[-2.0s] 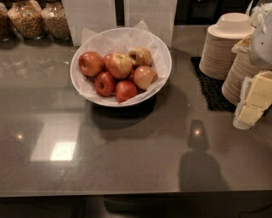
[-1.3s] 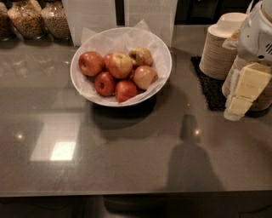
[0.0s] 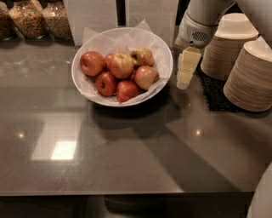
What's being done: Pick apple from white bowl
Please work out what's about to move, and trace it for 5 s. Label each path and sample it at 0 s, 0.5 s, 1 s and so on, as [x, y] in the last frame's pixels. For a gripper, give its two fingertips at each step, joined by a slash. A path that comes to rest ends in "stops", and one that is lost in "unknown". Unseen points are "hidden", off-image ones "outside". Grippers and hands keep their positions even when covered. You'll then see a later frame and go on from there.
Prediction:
red and yellow apple: [122, 66] [113, 67] [110, 68] stops
white paper-lined bowl: [122, 67] [112, 69] [109, 70] stops
mottled yellowish apple: [142, 58] [131, 59] [127, 59] stops
robot gripper: [182, 87]/[176, 43] [164, 85]/[157, 41] [156, 75]/[147, 28] [149, 57]/[141, 8] [150, 56]/[142, 7] [152, 64]/[138, 16] [149, 65]/[133, 17] [140, 67]/[123, 22] [135, 71]/[118, 27] [135, 75]/[118, 31] [135, 80]/[124, 40]

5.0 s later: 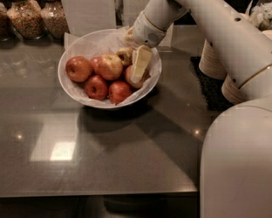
mottled yellowish apple: [128, 57] [127, 58] [127, 57] [125, 57] [120, 57] stops
robot gripper: [135, 80]/[124, 40] [135, 80]/[123, 45] [134, 80]/[123, 46] [132, 72]/[124, 46] [128, 51]/[127, 47] [127, 49]/[125, 46] [127, 49]/[125, 46] [129, 56]/[125, 41] [126, 61]/[118, 33] [122, 64]/[109, 25] [117, 66]/[99, 16]

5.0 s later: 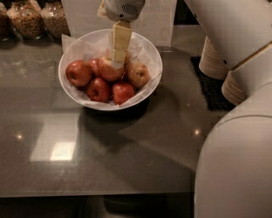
robot gripper: [117, 66]/[99, 16] [115, 65]/[97, 14] [122, 72]/[108, 20] [126, 78]/[114, 25] [122, 78]/[109, 27] [110, 86]/[99, 36] [111, 89]/[99, 41] [106, 85]/[97, 50] [102, 80]/[98, 56] stops

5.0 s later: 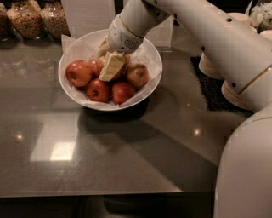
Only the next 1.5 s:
red and yellow apple: [110, 67] [100, 45] [88, 30] [81, 27]
robot gripper: [102, 80]/[97, 56] [92, 59]/[85, 34] [81, 46]/[72, 19] [74, 44]/[65, 15]

